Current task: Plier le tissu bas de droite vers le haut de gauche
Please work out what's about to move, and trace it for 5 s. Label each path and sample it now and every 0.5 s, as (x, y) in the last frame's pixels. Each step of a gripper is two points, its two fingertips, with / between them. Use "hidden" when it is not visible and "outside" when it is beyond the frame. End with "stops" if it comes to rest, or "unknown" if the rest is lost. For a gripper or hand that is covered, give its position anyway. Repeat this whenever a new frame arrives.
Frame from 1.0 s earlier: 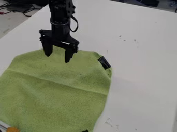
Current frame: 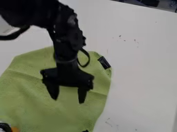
green cloth: (53, 91) (53, 91) (53, 91) (53, 91) (51, 90) (49, 83) (49, 73) (48, 66) (46, 67) stops
black robot gripper: (55, 99)/(81, 103) outside outside outside (73, 131)/(78, 131) (65, 111)/(69, 111) (52, 77)/(56, 77) (41, 50)/(45, 50) (38, 54)/(49, 55) (35, 50)/(53, 52) (39, 46)/(58, 49)

